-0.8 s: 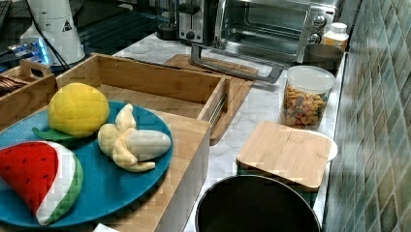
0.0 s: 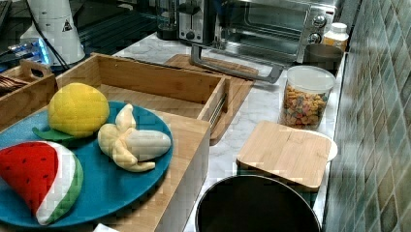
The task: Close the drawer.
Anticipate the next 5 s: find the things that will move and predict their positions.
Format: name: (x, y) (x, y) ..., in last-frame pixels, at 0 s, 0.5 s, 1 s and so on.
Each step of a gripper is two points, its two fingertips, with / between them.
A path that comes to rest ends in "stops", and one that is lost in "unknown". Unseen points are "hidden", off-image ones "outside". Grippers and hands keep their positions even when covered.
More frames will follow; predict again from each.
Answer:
black robot gripper: (221, 24)/(225, 25) (206, 41)/(210, 41) (197, 51)/(201, 52) (198, 53)/(203, 54) (187, 63)/(192, 63) (184, 67)/(188, 67) (180, 71)/(185, 71) (174, 77)/(179, 77) (159, 92)/(164, 93) (144, 107)/(150, 108) (142, 110)/(147, 112)

